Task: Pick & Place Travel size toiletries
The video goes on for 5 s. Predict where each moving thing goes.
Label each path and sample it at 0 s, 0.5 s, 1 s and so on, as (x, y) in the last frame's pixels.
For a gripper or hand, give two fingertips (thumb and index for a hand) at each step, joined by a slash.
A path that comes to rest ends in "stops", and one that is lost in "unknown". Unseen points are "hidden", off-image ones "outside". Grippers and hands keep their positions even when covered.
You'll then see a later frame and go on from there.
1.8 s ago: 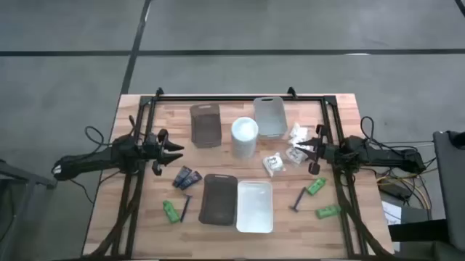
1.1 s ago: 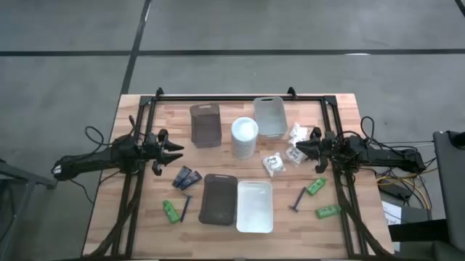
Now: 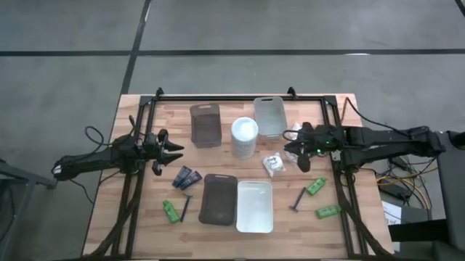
white plastic packet: (273, 164) (273, 164) (273, 164) (273, 164) (273, 164) (273, 164) (272, 164) (278, 164) (290, 157) (293, 148) (288, 136)
robot's right gripper: (284, 150)/(284, 148) (281, 156)/(283, 155) (286, 167)/(289, 167) (281, 170)/(288, 171) (279, 169)/(284, 170) (280, 168)/(281, 168) (278, 168)/(278, 168) (280, 167)/(280, 167) (294, 154)/(294, 154) (295, 145)/(295, 145) (295, 129)/(295, 129)

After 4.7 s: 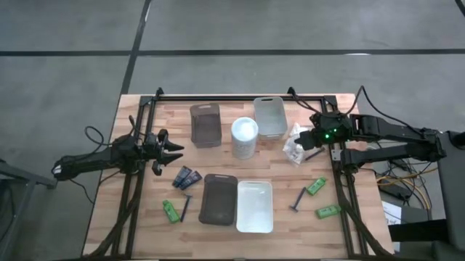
white plastic packet: (292, 145) (285, 130) (278, 115) (270, 104) (268, 104) (267, 105) (265, 108) (265, 115) (267, 120) stops
human hand: outside outside outside outside (302, 260)/(316, 257) (295, 259)/(311, 256) (294, 260)/(309, 257) (294, 260)/(307, 257) (296, 260)/(308, 258) outside outside
robot's right gripper: (295, 141)/(295, 141) (294, 121)/(294, 121) (283, 104)/(283, 104) (272, 100)/(272, 100) (268, 101)/(268, 101) (264, 108)/(264, 108) (262, 111)/(262, 111) (261, 115)/(261, 115) (264, 119)/(264, 119) (269, 124)/(271, 119) (276, 123)/(280, 119)

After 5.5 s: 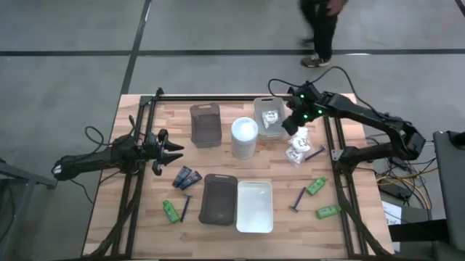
white plastic packet: (299, 143) (299, 143) (299, 143) hidden hidden hidden hidden (298, 131) (291, 125) (283, 118) (273, 114)
robot's right gripper: (282, 128)/(282, 128) (296, 139)/(298, 137) (295, 145)/(301, 141) (295, 148)/(300, 144) (295, 149)/(297, 147) (299, 147)/(299, 147) (305, 143)/(305, 143) (303, 133)/(303, 133) (301, 130)/(301, 130) (286, 120)/(286, 120) (276, 114)/(276, 114)

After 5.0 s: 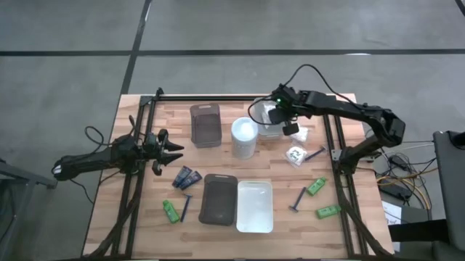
robot's right gripper: (276, 114)/(276, 114) (275, 118)/(275, 118) (273, 123)/(272, 123) (276, 129)/(274, 122) (280, 130)/(278, 119) (284, 127)/(285, 117) (292, 144)/(292, 135) (291, 159)/(291, 151) (300, 174)/(303, 168) (301, 173)/(306, 166) (300, 162)/(305, 155)

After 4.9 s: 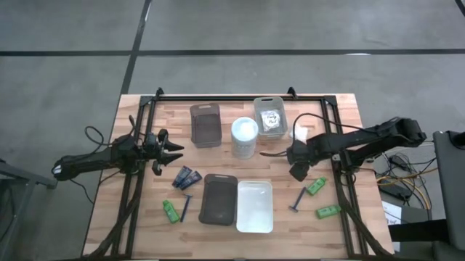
white plastic packet: hidden hidden hidden hidden hidden (307, 147) (302, 142) (285, 127) (275, 121) (275, 125) (275, 125)
robot's right gripper: (300, 165)/(304, 159) (298, 160)/(301, 154) (297, 161)/(299, 157) (298, 159)/(298, 159) (306, 155)/(306, 155) (309, 150)/(309, 150) (301, 144)/(301, 144) (284, 127)/(284, 127) (277, 121)/(277, 120) (276, 125)/(276, 124) (279, 129)/(279, 127)

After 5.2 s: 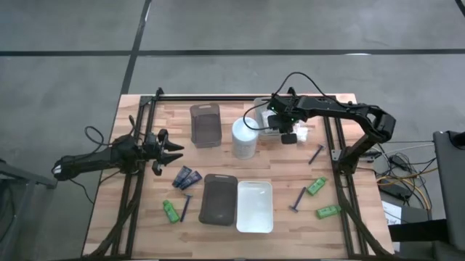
white plastic packet: (299, 133) (299, 133) (299, 133) (299, 133) (299, 133) (298, 133) (298, 133) (299, 130) (296, 114) (284, 98) (272, 95)
human hand: outside outside outside outside outside outside outside outside outside (316, 250)/(328, 254) (300, 241)/(312, 248)
robot's right gripper: (280, 129)/(279, 125) (277, 127)/(276, 119) (270, 127)/(270, 126) (272, 123)/(272, 121) (289, 130)/(290, 124) (298, 139)/(301, 133) (298, 141)/(299, 138) (298, 137)/(298, 137) (300, 119)/(300, 119) (285, 98)/(285, 98) (270, 104)/(270, 104)

